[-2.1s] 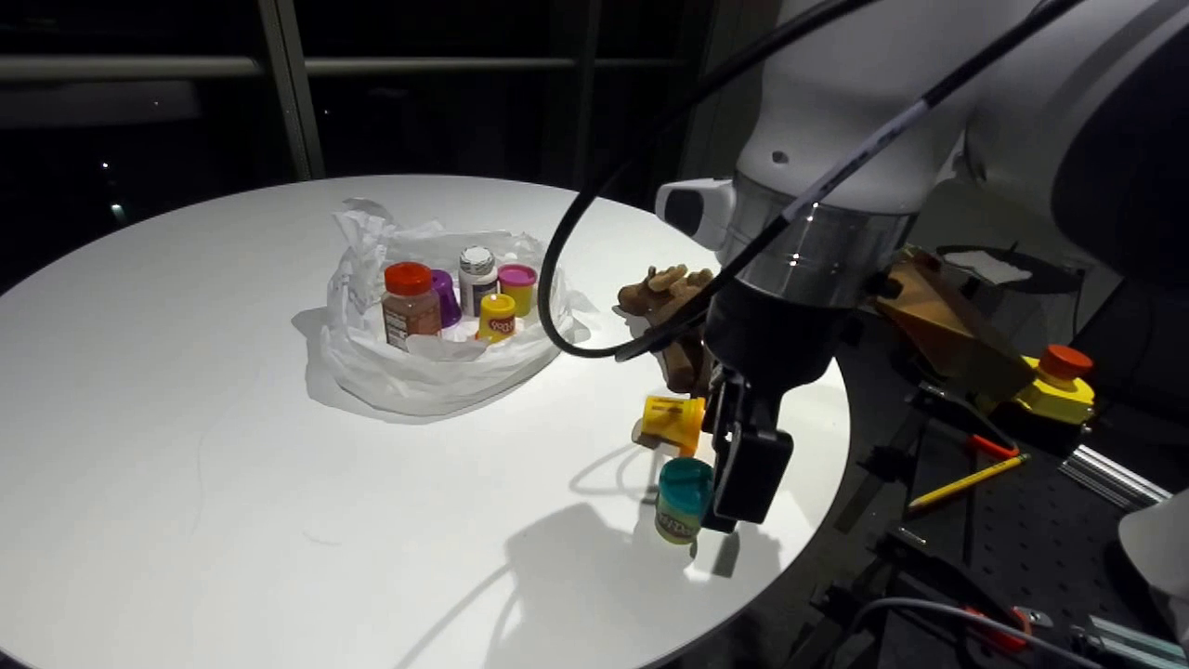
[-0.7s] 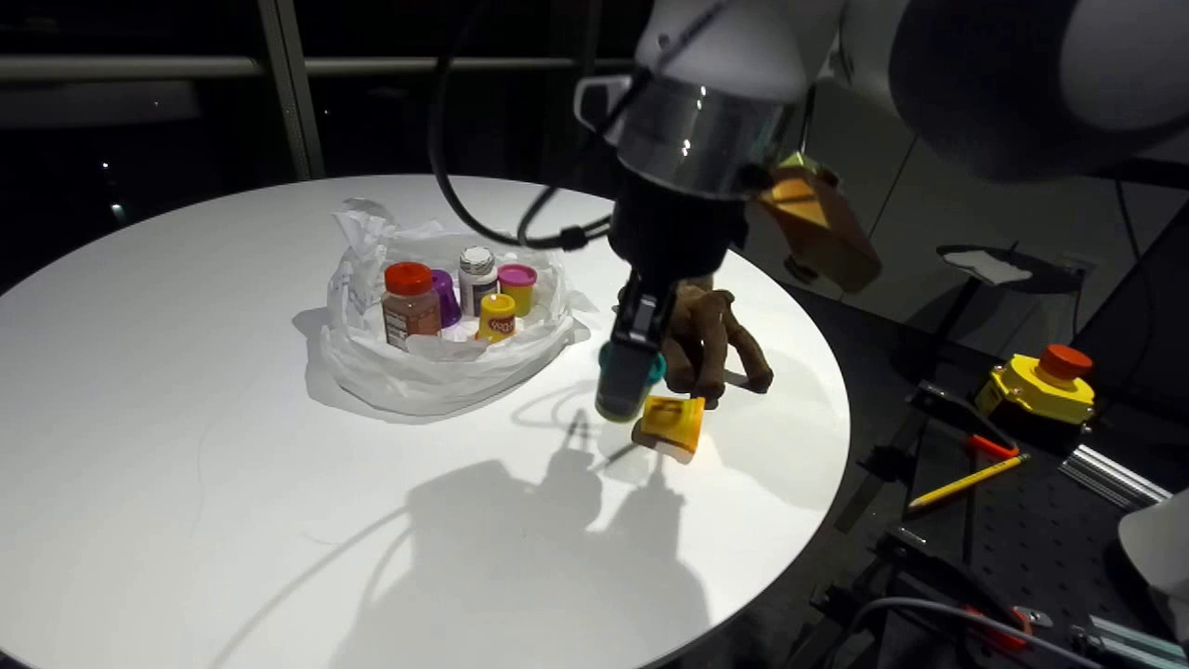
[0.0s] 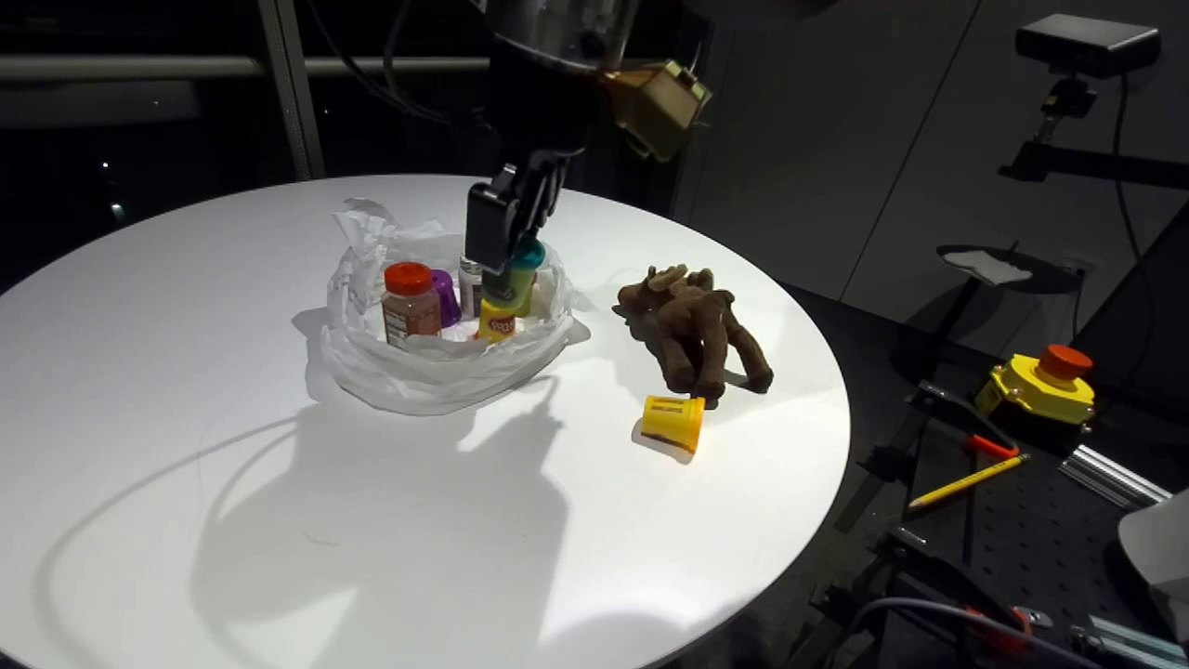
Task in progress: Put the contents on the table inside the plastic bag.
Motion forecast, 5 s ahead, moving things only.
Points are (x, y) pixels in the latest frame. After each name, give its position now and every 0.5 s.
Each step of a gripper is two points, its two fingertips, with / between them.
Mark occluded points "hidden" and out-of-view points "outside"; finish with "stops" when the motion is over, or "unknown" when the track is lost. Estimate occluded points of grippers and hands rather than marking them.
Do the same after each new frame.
play-doh tub with teal lid: (515, 273) (466, 323) (447, 338) stops
gripper: (513, 267)/(495, 288) (462, 326)/(444, 348) (450, 342)/(432, 365) (449, 330)/(432, 353) (454, 319)/(429, 354) (441, 271)/(391, 316) (491, 260)/(435, 297) (607, 206)/(550, 218) (725, 223)/(698, 238) (732, 232)/(709, 249) (727, 255)/(705, 283)

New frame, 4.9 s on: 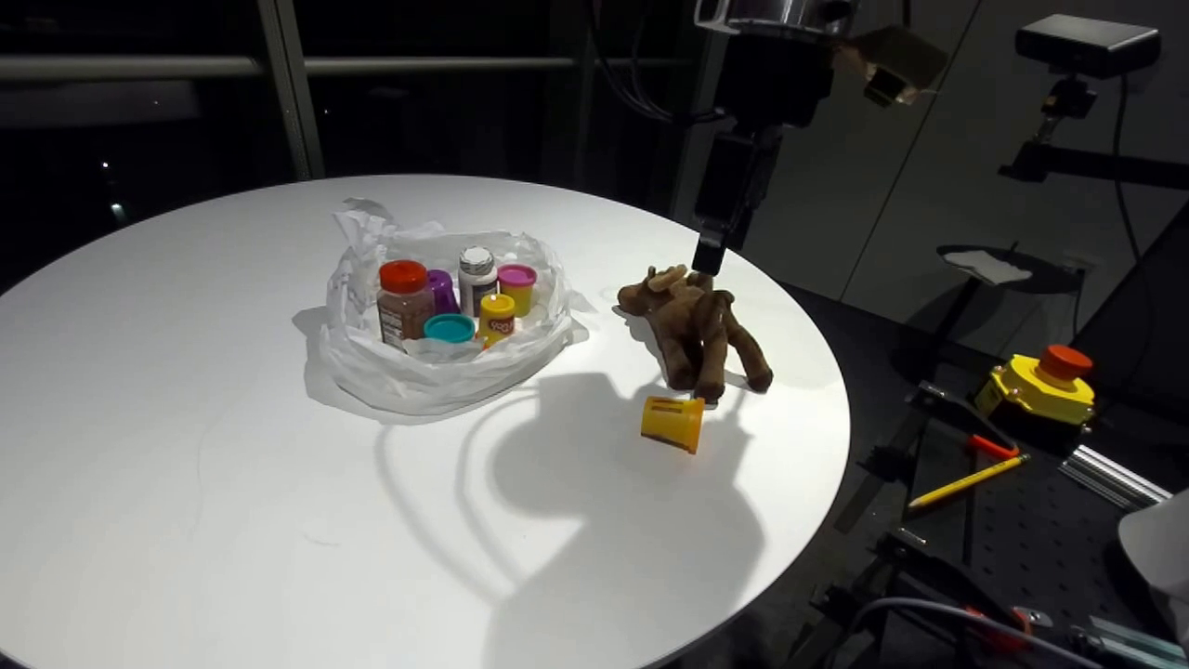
yellow tub with orange lid: (672, 424) (672, 424) (672, 424) (672, 424) (648, 388) (567, 274) (535, 271) (537, 296) (565, 308) (557, 304) (534, 302)
gripper: (729, 247)/(707, 271) (724, 319)/(703, 373) (703, 357)/(686, 415) (689, 403)/(678, 445) (672, 396)/(661, 422) (585, 277)/(561, 294) (552, 275)/(523, 285) (553, 298)/(525, 309) (596, 318)/(571, 333) (574, 306)/(546, 317) (549, 294)/(511, 307)

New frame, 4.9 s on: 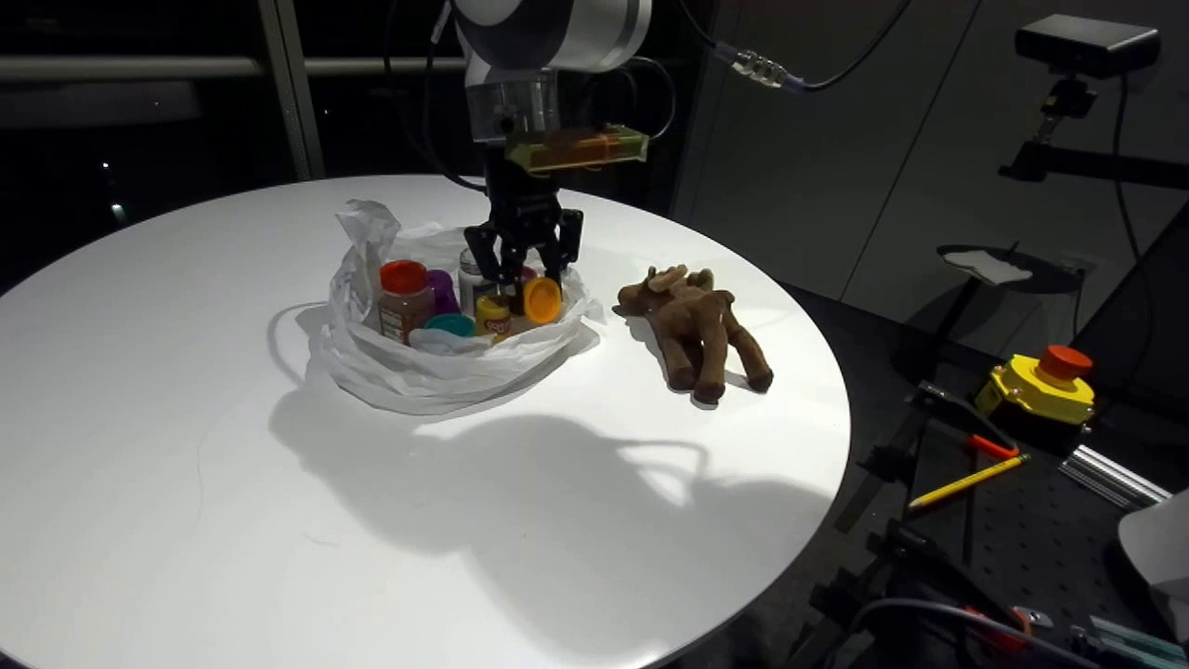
yellow tub with orange lid: (535, 297) (533, 316) (531, 329) stops
small red ball: hidden hidden hidden hidden hidden hidden hidden hidden hidden (641, 221) (538, 222)
gripper: (553, 302)/(525, 312) (542, 255)/(479, 269) (592, 236)/(529, 249) (662, 253)/(609, 269) (732, 253)/(677, 253) (720, 248)/(663, 235) (701, 268)/(645, 257) (698, 290)/(646, 282) (685, 292)/(658, 288) (655, 224)/(627, 218) (549, 234)/(515, 232)

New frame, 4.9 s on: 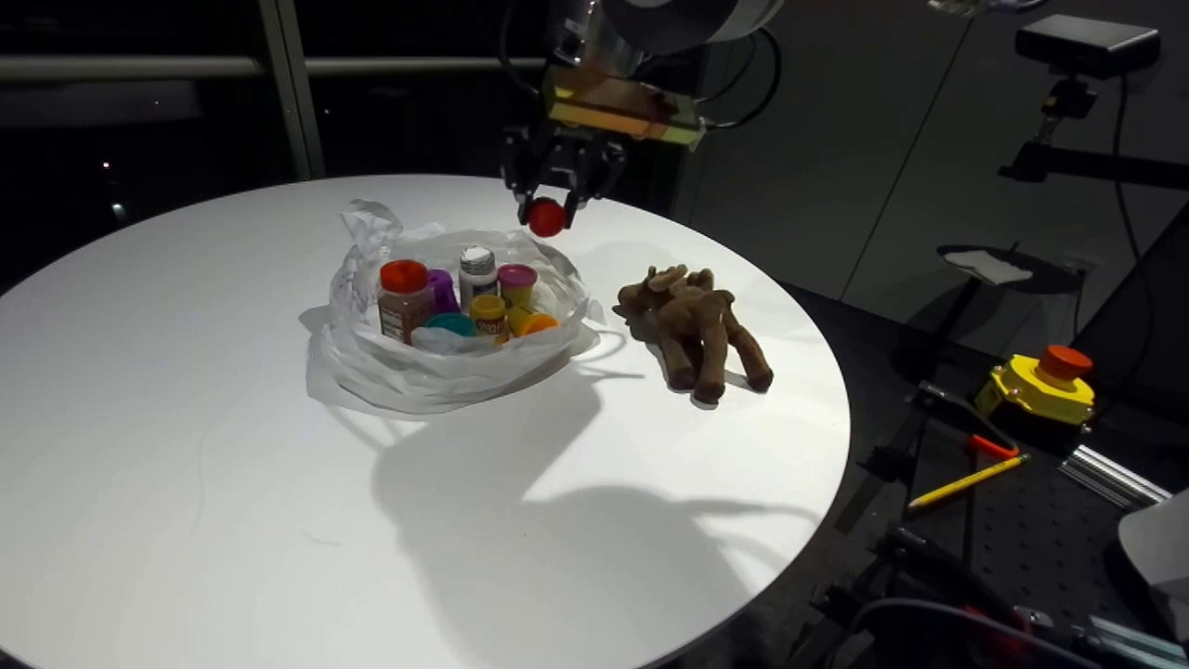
small red ball: (544, 217) (496, 249) (504, 254) (516, 258) stops
brown plush moose: (693, 327) (693, 327) (693, 327) (693, 327) (693, 327) (693, 327) (693, 327) (693, 327) (698, 325) (683, 274) (608, 154)
gripper: (561, 224)/(527, 221) (510, 258)/(475, 257) (510, 249)/(477, 248) (529, 254)/(480, 258) (552, 255)/(489, 262) (616, 199)/(549, 209) (684, 232)/(624, 249) (717, 281)/(663, 303) (725, 316)/(692, 333) (700, 285)/(694, 287) (634, 160)/(626, 161)

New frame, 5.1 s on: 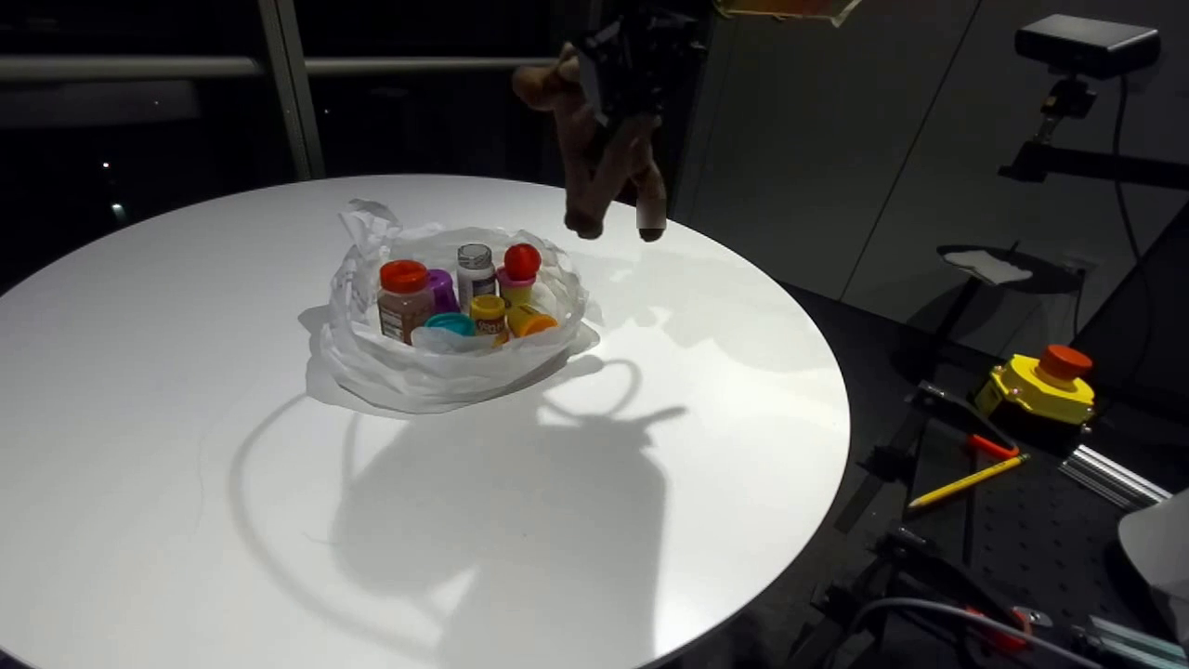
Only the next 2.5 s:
brown plush moose: (596, 136) (481, 164) (469, 197) (463, 231) (460, 250) (458, 256)
gripper: (616, 147)/(609, 149) (500, 169)/(492, 170) (442, 247)/(434, 249) (469, 239)/(462, 240) (497, 243)/(469, 253) (517, 200)/(464, 216)

